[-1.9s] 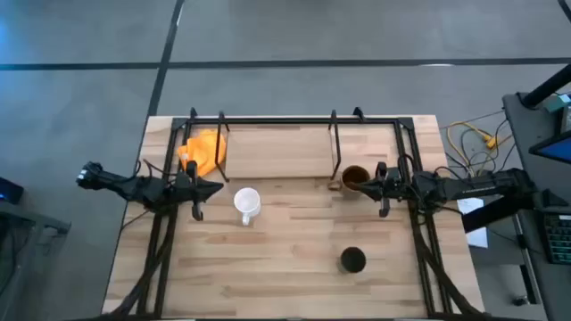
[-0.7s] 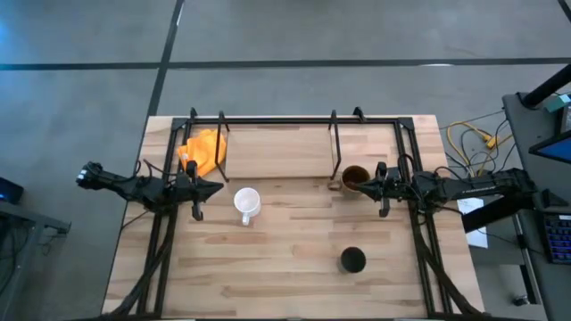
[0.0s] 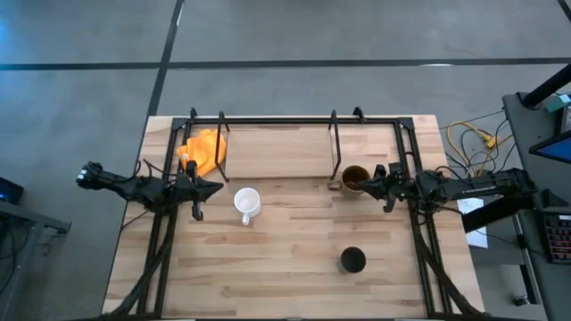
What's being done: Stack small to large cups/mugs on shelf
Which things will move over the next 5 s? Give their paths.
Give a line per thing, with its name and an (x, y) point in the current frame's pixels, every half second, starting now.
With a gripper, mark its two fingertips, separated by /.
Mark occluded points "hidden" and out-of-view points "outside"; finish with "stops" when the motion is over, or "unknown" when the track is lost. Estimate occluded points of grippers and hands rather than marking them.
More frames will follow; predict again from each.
dark tumbler cup: (352, 260) (352, 260) (352, 260) (352, 260) (352, 260) (352, 260) (352, 260) (352, 260) (347, 263) (311, 221) (309, 149)
robot's left gripper: (222, 186)/(222, 186) (221, 180)/(221, 180) (214, 171)/(214, 171) (209, 158)/(209, 158) (196, 151)/(196, 151) stops
robot's right gripper: (355, 184)/(355, 184) (365, 188)/(365, 188) (375, 204)/(375, 204) (372, 223)/(373, 222) (370, 237)/(372, 234) (352, 247)/(354, 243) (356, 249)/(358, 245) (355, 252)/(357, 248) (355, 251)/(355, 250) (314, 200)/(314, 200) (323, 134)/(323, 134)

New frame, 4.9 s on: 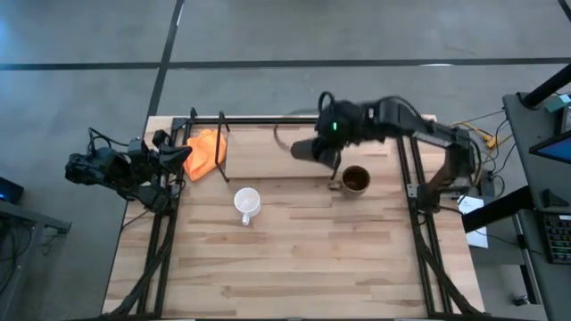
dark tumbler cup: (307, 150) (319, 146) (317, 143) (315, 140) stops
robot's right gripper: (321, 139)/(321, 139) (323, 134)/(323, 134) (317, 135)/(317, 135) (314, 131)/(314, 128) (316, 122)/(317, 120) (321, 119)/(321, 116) (330, 139)/(331, 136) (351, 187)/(353, 185) (363, 196)/(365, 193) (353, 192)/(354, 189) (350, 193)/(350, 191)

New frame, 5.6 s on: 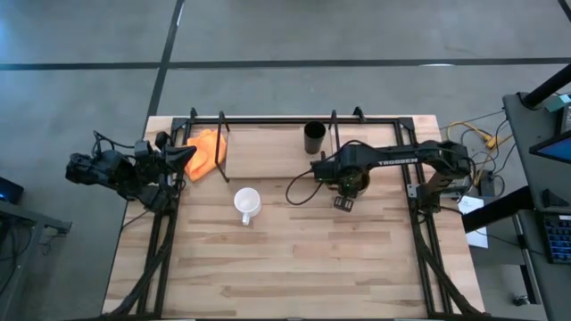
green-brown ceramic mug: (352, 182) (352, 182) (307, 183) (280, 163) (281, 149) (283, 147) (283, 149) (281, 150) stops
robot's left gripper: (196, 148)/(196, 148) (196, 148)/(196, 148) (196, 148)/(196, 148) (196, 148)/(196, 148) (196, 148)/(196, 148) (200, 150)/(200, 150) (207, 154)/(207, 154) stops
robot's right gripper: (348, 192)/(349, 189) (351, 192)/(351, 192) (317, 195)/(317, 195) (282, 174)/(282, 173) (289, 159)/(289, 158) (290, 159)/(290, 159) (289, 160)/(289, 158) (288, 160)/(288, 157) (284, 159)/(285, 157) stops

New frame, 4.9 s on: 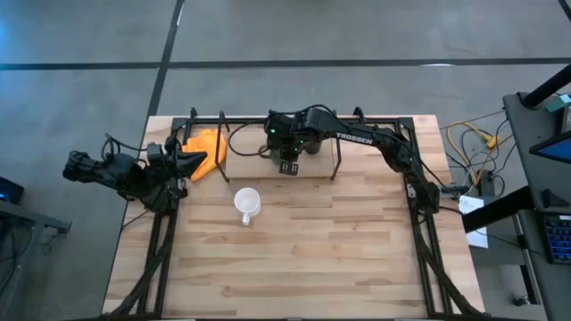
robot's left gripper: (207, 154)/(207, 154) (207, 154)/(207, 154) (207, 154)/(207, 154) (207, 154)/(207, 154) (222, 170)/(222, 170) (233, 202)/(233, 202) (240, 209)/(240, 209) (252, 212)/(252, 213) (261, 203)/(264, 207) (262, 200)/(267, 204) (262, 199)/(266, 202)
robot's right gripper: (283, 155)/(283, 153) (278, 156)/(278, 151) (279, 151)/(279, 147) (276, 162)/(276, 162) (275, 192)/(275, 192) (301, 195)/(301, 195) (305, 195)/(305, 194) (313, 195)/(313, 195) stops

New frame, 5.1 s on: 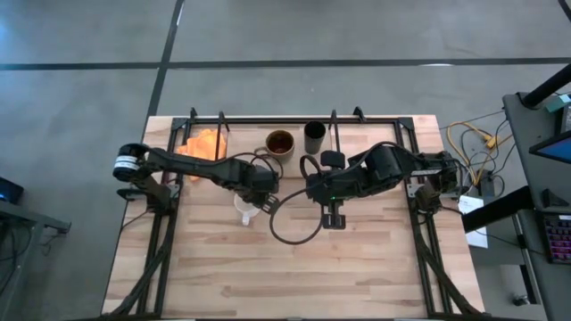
white mug: (247, 204) (249, 204) (247, 191) (243, 171) (238, 156) (240, 153) stops
robot's left gripper: (262, 199)/(266, 202) (264, 205)/(264, 206) (261, 201)/(261, 201) (253, 178)/(253, 178) (248, 161)/(248, 161) (247, 158)/(247, 158) (251, 157)/(251, 157) (250, 154)/(250, 154) (250, 152)/(251, 155) (257, 143)/(258, 147) (262, 141)/(262, 141)
robot's right gripper: (315, 195)/(315, 195) (315, 195)/(315, 195) (315, 195)/(315, 195) (315, 193)/(315, 193) (315, 193)/(315, 193) (314, 188)/(314, 188) (314, 188)/(314, 188) (314, 188)/(314, 188) (314, 187)/(314, 187) stops

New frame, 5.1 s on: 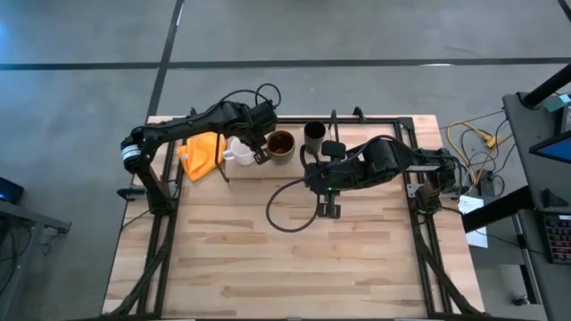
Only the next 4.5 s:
robot's left gripper: (263, 139)/(263, 139) (265, 141)/(265, 141) (270, 144)/(270, 144) (272, 143)/(272, 143) (267, 132)/(267, 132) (270, 127)/(270, 127) (267, 132)/(267, 132) (223, 121)/(223, 121) (200, 133)/(200, 133) (202, 136)/(202, 136)
robot's right gripper: (313, 183)/(313, 183) (313, 182)/(313, 182) (313, 182)/(313, 182) (313, 182)/(313, 182) (313, 179)/(313, 179) (314, 155)/(314, 155) (330, 133)/(330, 133) (376, 135)/(376, 135) (388, 141)/(388, 141) (384, 152)/(384, 151)

